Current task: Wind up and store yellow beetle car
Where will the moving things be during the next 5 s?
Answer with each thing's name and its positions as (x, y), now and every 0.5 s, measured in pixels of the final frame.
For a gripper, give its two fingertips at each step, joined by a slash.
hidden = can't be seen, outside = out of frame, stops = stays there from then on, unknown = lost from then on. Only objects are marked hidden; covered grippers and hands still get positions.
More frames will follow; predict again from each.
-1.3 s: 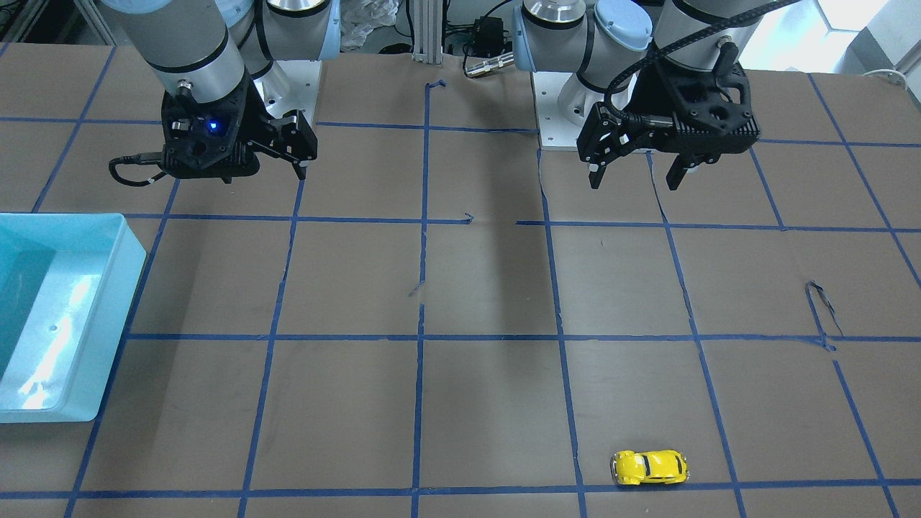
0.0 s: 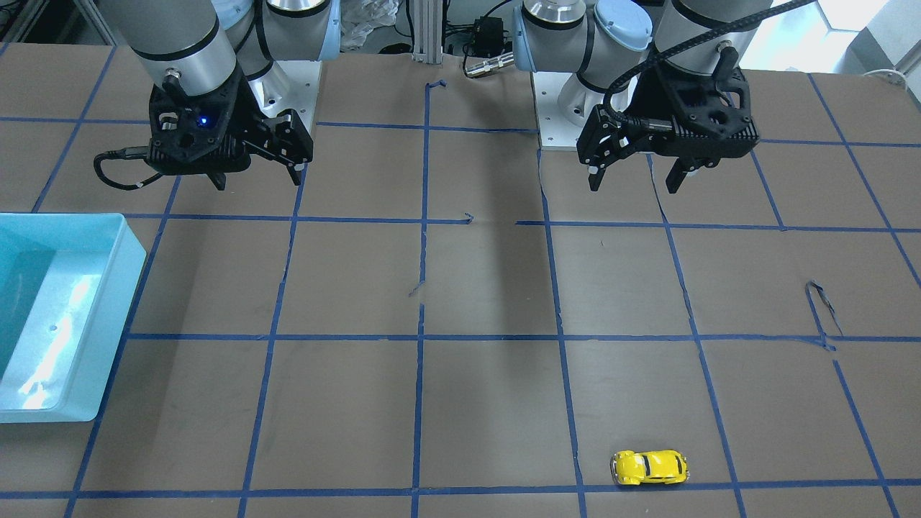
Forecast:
robot's left gripper: (665, 188)/(595, 186) (666, 191)/(595, 189) (665, 192)/(594, 190) (664, 193)/(594, 190) (657, 219)/(587, 209) (649, 312)/(582, 288) (670, 402)/(611, 363) (683, 472)/(642, 412) (661, 485)/(648, 422) (667, 503)/(660, 440) (667, 506)/(654, 443)
robot's right gripper: (297, 180)/(228, 185) (287, 186)/(217, 190) (275, 188)/(205, 191) stops

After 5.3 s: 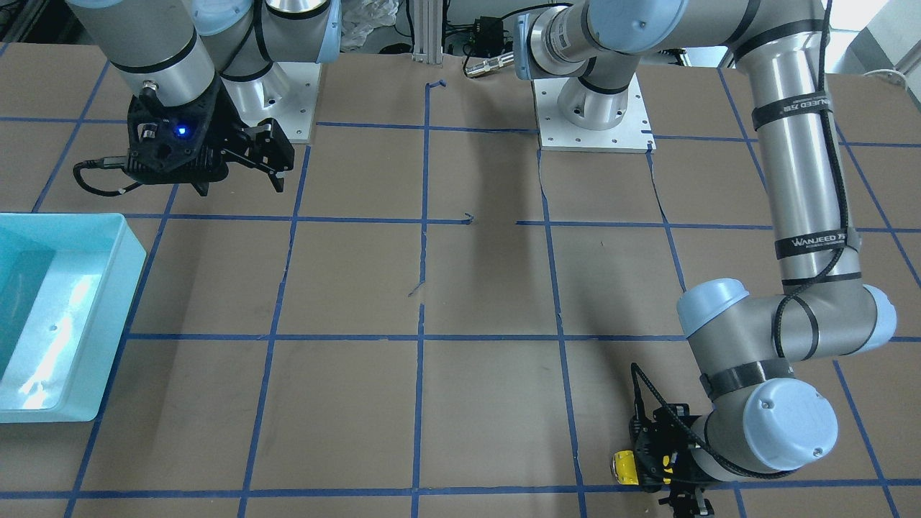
yellow beetle toy car: (649, 468) (649, 468) (649, 468) (649, 468) (651, 468) (660, 468) (669, 468) (683, 467) (698, 467) (708, 466) (710, 466)
robot's left gripper: (662, 499)/(650, 438) (659, 491)/(649, 436) (658, 487)/(648, 438) (656, 480)/(649, 445) (654, 477)/(650, 452) (662, 478)/(657, 453) (678, 477)/(673, 452) (694, 476)/(689, 451) (706, 476)/(701, 451) (716, 475)/(711, 450) (718, 475)/(713, 450)

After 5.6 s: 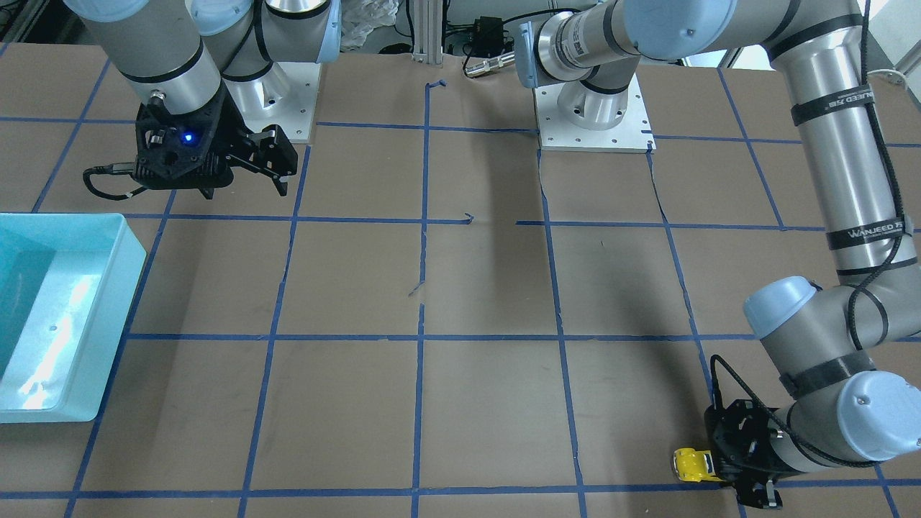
yellow beetle toy car: (711, 466) (586, 461) (462, 456) (347, 452) (295, 450) (283, 449) (273, 449) stops
robot's left gripper: (720, 479)/(714, 446) (728, 490)/(717, 438) (728, 490)/(717, 438) (729, 490)/(718, 438) (719, 471)/(701, 418) (704, 395)/(668, 343) (663, 287)/(601, 247) (651, 212)/(583, 189) (653, 191)/(583, 180) (654, 187)/(584, 177) (655, 183)/(585, 172)
robot's right gripper: (282, 191)/(215, 194) (282, 190)/(215, 194) (282, 190)/(214, 194) (283, 193)/(215, 197) (281, 198)/(213, 202) (279, 203)/(210, 209) (278, 264)/(209, 288) (281, 343)/(222, 385) (280, 393)/(235, 447) (291, 422)/(253, 477) (296, 422)/(260, 476)

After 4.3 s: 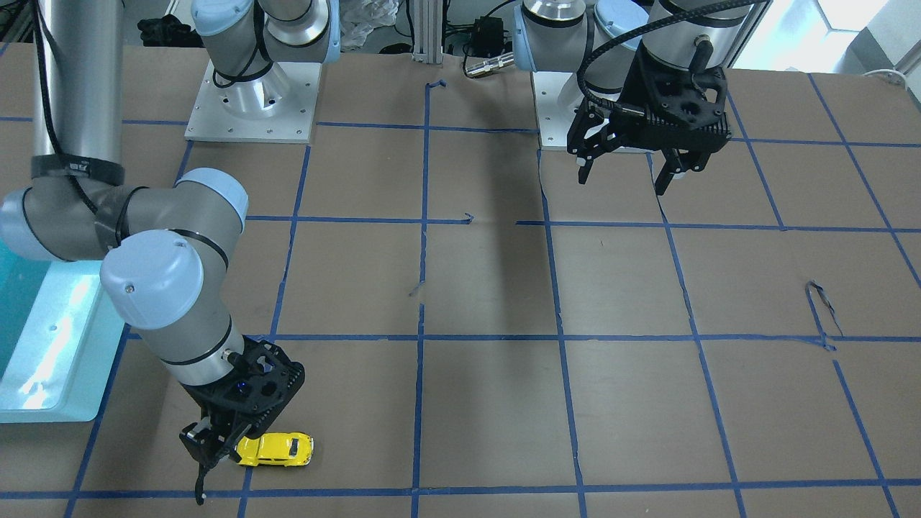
yellow beetle toy car: (273, 449) (274, 450) (274, 452) (263, 448) (169, 407) (74, 366) (8, 334) (29, 330) (49, 325) stops
robot's right gripper: (288, 415)/(248, 471) (294, 423)/(257, 478) (296, 425)/(265, 470) (288, 434)/(269, 462) (239, 395)/(216, 425) (84, 347)/(59, 380) outside (23, 307)/(11, 337) (53, 303)/(42, 332) (20, 284)/outside (23, 236)/outside

